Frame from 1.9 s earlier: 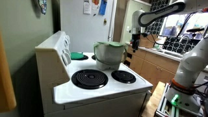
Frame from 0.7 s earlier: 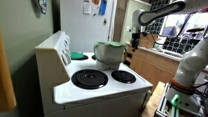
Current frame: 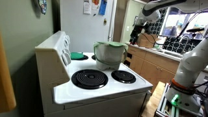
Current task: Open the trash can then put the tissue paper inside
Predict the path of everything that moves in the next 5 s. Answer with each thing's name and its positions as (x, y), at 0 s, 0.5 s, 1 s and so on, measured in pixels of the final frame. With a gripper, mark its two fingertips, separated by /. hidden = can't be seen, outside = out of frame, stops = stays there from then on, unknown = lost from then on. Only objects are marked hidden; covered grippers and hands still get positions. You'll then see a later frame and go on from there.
green trash can lid: (110, 44) (110, 44) (110, 44) (110, 44) (110, 44) (110, 44) (110, 43) (109, 41) (110, 39) (110, 36) (111, 34)
gripper: (133, 45)/(131, 43) (132, 45)/(130, 42) (126, 43)/(125, 38) (123, 46)/(122, 39) (122, 46)/(121, 39) (121, 47)/(121, 40) (121, 46)/(121, 38) (121, 42)/(123, 34) (121, 39)/(124, 30) (121, 34)/(125, 26) (125, 31)/(132, 21)

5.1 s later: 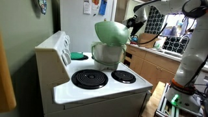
green trash can lid: (112, 33) (113, 31) (114, 31) (114, 32) (114, 32) (115, 31) (115, 31) stops
gripper: (126, 29)/(133, 20) (128, 27)/(136, 17) (129, 24)/(138, 15) (127, 25)/(135, 15) (123, 26)/(130, 17) (125, 25)/(132, 15) (131, 24)/(138, 13) (130, 23)/(138, 12) (130, 22)/(139, 12) (130, 21)/(139, 11) (127, 22)/(134, 13)

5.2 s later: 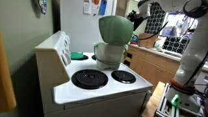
gripper: (123, 24)/(129, 15) (121, 28)/(126, 20) (115, 34)/(116, 28) (112, 44)/(111, 41) (111, 46)/(109, 43) (111, 51)/(108, 49) (109, 54)/(106, 52) (107, 54)/(106, 53) (107, 51)/(107, 51) (111, 41)/(111, 41) (118, 34)/(118, 34)

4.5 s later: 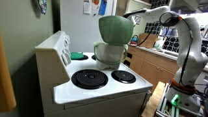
gripper: (112, 40)/(112, 40) (118, 34)/(118, 34) (120, 29)/(120, 29) (115, 33)/(116, 30) (109, 37)/(110, 31) (108, 40)/(108, 34) (112, 48)/(109, 43) (112, 50)/(109, 46) (113, 53)/(108, 49) (112, 55)/(108, 53) (110, 55)/(109, 55)

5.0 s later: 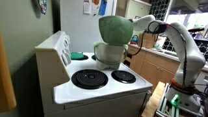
gripper: (110, 55)/(109, 55) (110, 48)/(110, 48) (111, 37)/(111, 37) (115, 30)/(115, 30) (125, 30)/(125, 30) (119, 36)/(119, 32) (112, 38)/(112, 30) (113, 37)/(113, 29) (118, 35)/(119, 28) (121, 27)/(122, 22) (121, 23)/(125, 17)

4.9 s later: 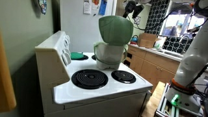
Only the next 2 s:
green trash can lid: (116, 30) (116, 30) (116, 30) (116, 30) (113, 38)
gripper: (121, 23)/(125, 18) (120, 21)/(126, 15) (121, 22)/(127, 15) (120, 24)/(126, 18) (118, 26)/(122, 21)

